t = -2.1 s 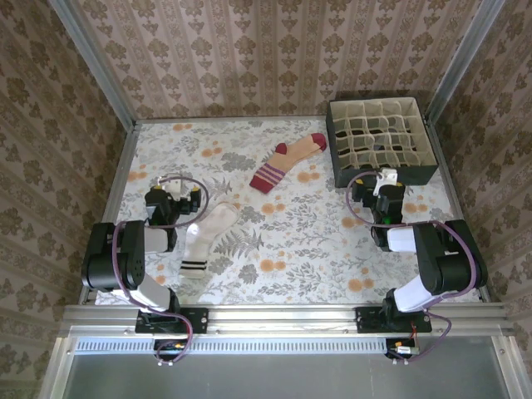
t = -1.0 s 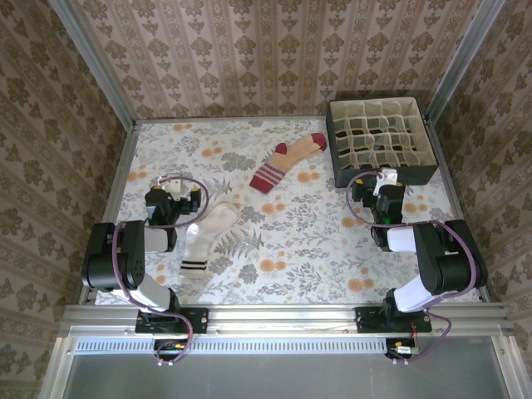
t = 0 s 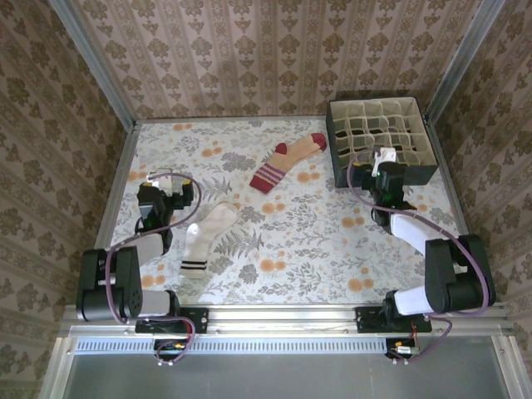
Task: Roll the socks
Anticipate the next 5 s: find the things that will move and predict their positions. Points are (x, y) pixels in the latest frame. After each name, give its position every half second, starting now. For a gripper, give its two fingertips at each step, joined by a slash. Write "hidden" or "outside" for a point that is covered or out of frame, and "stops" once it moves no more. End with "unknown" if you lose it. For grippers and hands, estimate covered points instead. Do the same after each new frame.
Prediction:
white sock with black stripes: (205, 237) (205, 237) (205, 237) (212, 234) (238, 226) (245, 212) (244, 213) (244, 213) (244, 213) (248, 211) (252, 210)
robot's left gripper: (155, 182)/(184, 181) (156, 201)/(178, 195) (186, 242)/(194, 238) (198, 248)/(201, 247) (229, 244)/(232, 243) (223, 230)/(233, 228) (196, 232)/(205, 228) (198, 234)/(207, 230) (199, 234)/(208, 230) (216, 221)/(223, 223) (249, 228)/(256, 240)
robot's right gripper: (358, 165)/(388, 167) (280, 184)/(305, 179) (224, 210)/(248, 203) (228, 208)/(237, 205) (250, 191)/(252, 191) (243, 180)/(255, 173) (233, 231)/(240, 214) (243, 255)/(246, 236) (242, 248)/(242, 247) (257, 242)/(257, 242) (265, 233)/(265, 233)

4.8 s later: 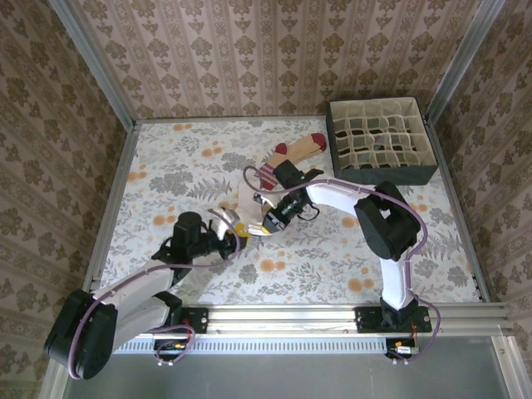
robot's left gripper: (243, 227)/(249, 234) (248, 227)/(255, 240) (251, 232)/(257, 242) (259, 240)/(259, 240) (260, 234)/(260, 234) (255, 235)/(255, 235) (252, 242)/(252, 242) (254, 244)/(254, 244) (254, 242)/(255, 243) (255, 245)/(259, 251) (262, 245)/(265, 252)
robot's right gripper: (264, 231)/(264, 231) (267, 236)/(267, 236) (269, 239)/(269, 239) (269, 242)/(271, 240) (264, 233)/(271, 229) (265, 239)/(271, 236) (264, 241)/(270, 239) (267, 240)/(272, 238) (271, 240)/(274, 239) stops

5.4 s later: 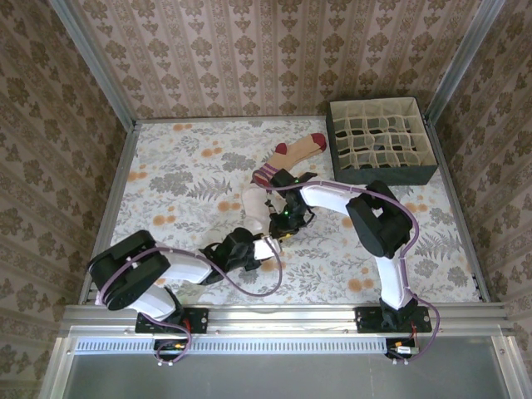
robot's left gripper: (266, 240)/(269, 248) (274, 239)/(274, 239) (272, 242)/(272, 242) (269, 243)/(269, 243) (266, 239)/(266, 239) (266, 237)/(266, 237) (262, 226)/(263, 227) (258, 222)/(263, 230) (262, 230)/(266, 236) (262, 230)/(262, 230) (260, 226)/(260, 226)
robot's right gripper: (276, 239)/(281, 238) (287, 242)/(298, 240) (275, 225)/(280, 223) (270, 234)/(275, 233) (270, 238)/(275, 236) (275, 237)/(277, 236) (277, 232)/(277, 232) (277, 232)/(277, 232) (277, 232)/(278, 232) (272, 233)/(279, 232) (273, 231)/(278, 231)

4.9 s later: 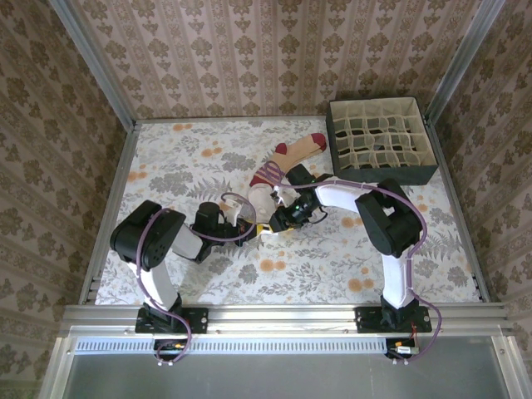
white sock with black stripes: (263, 209) (262, 208) (267, 214) (277, 224) stops
robot's left gripper: (260, 226)/(260, 226) (254, 223)/(255, 225) (262, 223)/(265, 229) (269, 235)/(272, 246) (271, 234)/(275, 245) (274, 238)/(278, 247) (278, 239)/(279, 241) (277, 239)/(278, 240) (272, 240)/(274, 242) (265, 240)/(268, 248) (270, 246)/(271, 257)
robot's right gripper: (271, 232)/(278, 231) (271, 229)/(272, 229) (278, 236)/(279, 236) (291, 249)/(292, 249) (293, 250)/(294, 250) (293, 250)/(294, 250) (291, 249)/(298, 248) (288, 238)/(297, 237) (286, 243)/(290, 243) stops

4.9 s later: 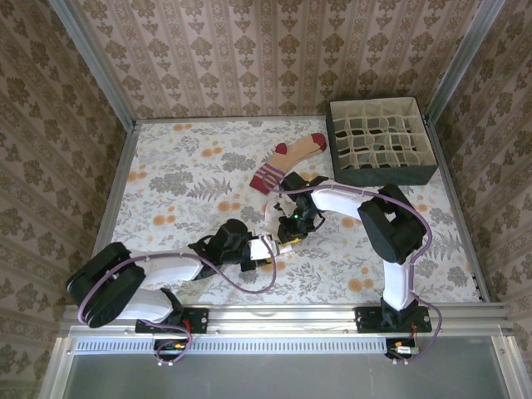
robot's left gripper: (270, 245)/(272, 255) (272, 246)/(273, 256) (278, 248)/(278, 248) (275, 250)/(275, 250) (271, 250)/(271, 250) (270, 248)/(270, 249) (270, 248)/(270, 248) (267, 244)/(268, 246) (267, 236)/(270, 247) (265, 238)/(268, 252) (272, 244)/(272, 244)
robot's right gripper: (283, 244)/(287, 243) (283, 244)/(287, 243) (285, 243)/(294, 241) (280, 229)/(286, 228) (275, 238)/(280, 237) (277, 244)/(282, 241) (277, 245)/(282, 243) (279, 244)/(279, 244) stops

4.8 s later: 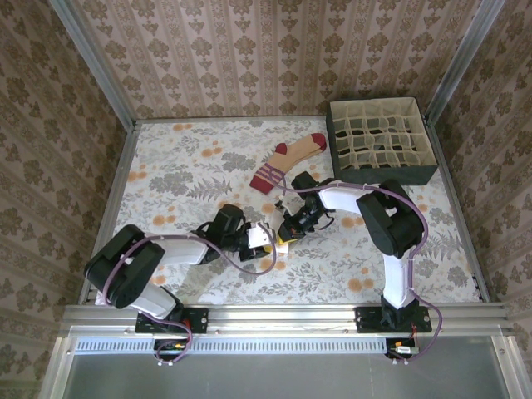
white sock with black stripes: (278, 233) (281, 236) (281, 236) (282, 237) (282, 237) (282, 238) (283, 240) (284, 242) (287, 245) stops
robot's left gripper: (270, 239)/(271, 248) (272, 244)/(272, 244) (272, 242)/(272, 242) (273, 242)/(273, 242) (268, 238)/(270, 243) (266, 233)/(269, 250) (270, 233)/(272, 249) (274, 244)/(274, 244) (278, 245)/(278, 245) (282, 245)/(282, 245) (274, 244)/(276, 249)
robot's right gripper: (280, 244)/(281, 244) (281, 244)/(287, 244) (281, 243)/(288, 242) (284, 241)/(285, 241) (285, 241)/(285, 241) (285, 241)/(285, 241) (285, 242)/(285, 242) (285, 243)/(290, 242) (288, 237)/(297, 236) (289, 243)/(298, 241) (292, 241)/(293, 241)

